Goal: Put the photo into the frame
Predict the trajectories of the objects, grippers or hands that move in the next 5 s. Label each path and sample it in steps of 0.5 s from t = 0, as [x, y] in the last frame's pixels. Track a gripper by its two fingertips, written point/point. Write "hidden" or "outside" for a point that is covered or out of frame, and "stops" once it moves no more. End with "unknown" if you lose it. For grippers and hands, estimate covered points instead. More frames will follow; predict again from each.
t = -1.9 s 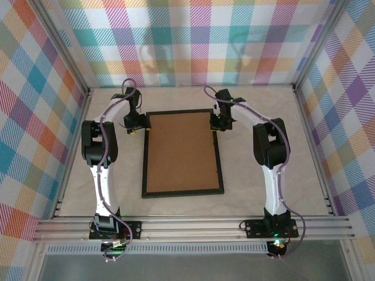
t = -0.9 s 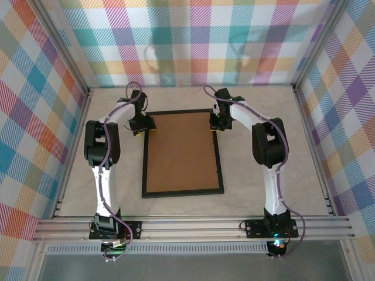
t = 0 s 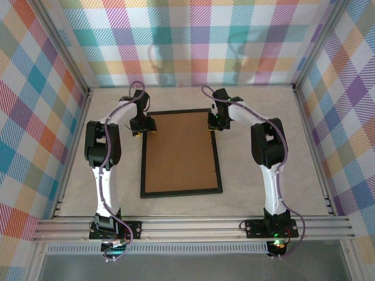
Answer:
robot's left gripper: [141, 135]/[152, 132] [133, 132]/[145, 129] [131, 133]/[143, 130] [132, 135]/[144, 132] [133, 134]/[145, 131] [136, 135]/[146, 132] [138, 134]/[147, 132] [139, 134]/[149, 132] [142, 134]/[152, 132] [145, 130]/[157, 127] [129, 139]/[141, 135]

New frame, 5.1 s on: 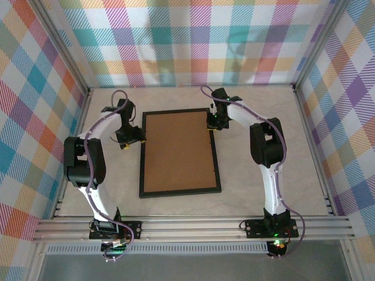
robot's left gripper: [130, 147]/[142, 142] [132, 155]/[144, 150] [132, 156]/[144, 152] [132, 157]/[144, 152] [135, 157]/[147, 153] [141, 157]/[152, 153] [140, 151]/[153, 148] [132, 155]/[145, 151] stops

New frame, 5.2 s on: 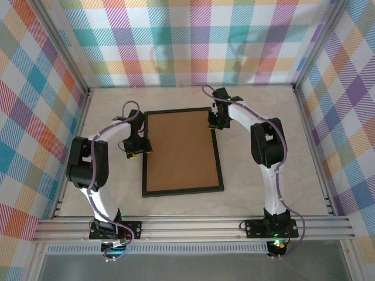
robot's left gripper: [137, 158]/[149, 154] [139, 159]/[151, 156] [138, 156]/[150, 154] [136, 148]/[148, 143] [126, 169]/[139, 164] [127, 180]/[140, 174] [131, 180]/[144, 175] [133, 181]/[146, 176] [137, 180]/[151, 177] [137, 176]/[151, 174] [134, 159]/[148, 155]

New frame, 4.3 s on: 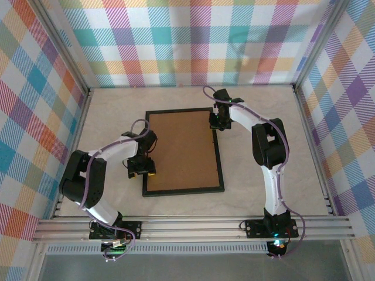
black picture frame with brown backing: [182, 151] [182, 152] [182, 152] [182, 152] [183, 152] [183, 155] [187, 153] [189, 152] [188, 153] [189, 151] [193, 150]
robot's left gripper: [137, 179]/[150, 177] [138, 169]/[152, 167] [130, 159]/[143, 152] [140, 151]/[154, 140] [147, 151]/[161, 141] [148, 148]/[164, 138] [154, 117]/[171, 110] [140, 157]/[159, 149] [143, 189]/[160, 176] [144, 185]/[161, 173] [141, 159]/[159, 149]
robot's right gripper: [212, 128]/[214, 129] [213, 129]/[216, 129] [211, 132]/[223, 133] [213, 147]/[231, 149] [208, 173]/[226, 174] [203, 185]/[218, 186] [209, 149]/[228, 149] [220, 110]/[236, 111] [211, 112]/[225, 113] [213, 116]/[226, 118] [226, 130]/[240, 132]

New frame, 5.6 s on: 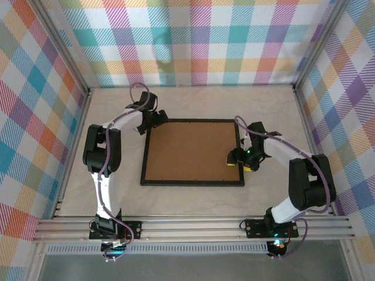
robot's left gripper: [148, 130]/[165, 121] [141, 136]/[159, 127] [133, 150]/[151, 142] [134, 147]/[151, 141] [136, 146]/[149, 142] [137, 149]/[147, 146] [139, 149]/[146, 146] [140, 147]/[147, 145] stops
robot's right gripper: [228, 163]/[241, 168] [229, 143]/[240, 146] [231, 142]/[240, 143] [233, 135]/[243, 136] [238, 136]/[248, 136] [236, 139]/[246, 139] [234, 139]/[244, 140] [232, 138]/[241, 139] [230, 139]/[241, 137] [228, 139]/[240, 138] [225, 138]/[237, 139]

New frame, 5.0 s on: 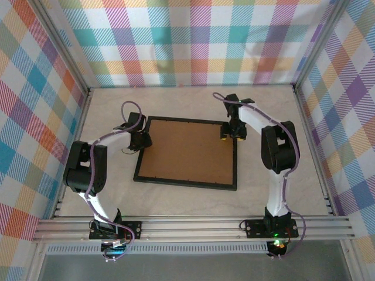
robot's left gripper: [141, 146]/[148, 143] [142, 146]/[149, 143] [142, 146]/[149, 143] [142, 146]/[149, 143] [143, 146]/[150, 143] [142, 146]/[149, 143] [138, 147]/[149, 142] [134, 144]/[146, 138] [128, 139]/[139, 133] [127, 144]/[139, 139] [126, 152]/[138, 146]
robot's right gripper: [225, 138]/[237, 139] [235, 149]/[247, 150] [237, 160]/[249, 161] [234, 163]/[246, 164] [231, 164]/[243, 165] [232, 163]/[244, 163] [232, 143]/[243, 145] [233, 141]/[237, 142] [230, 137]/[232, 137] [226, 132]/[228, 131] [226, 132]/[228, 131]

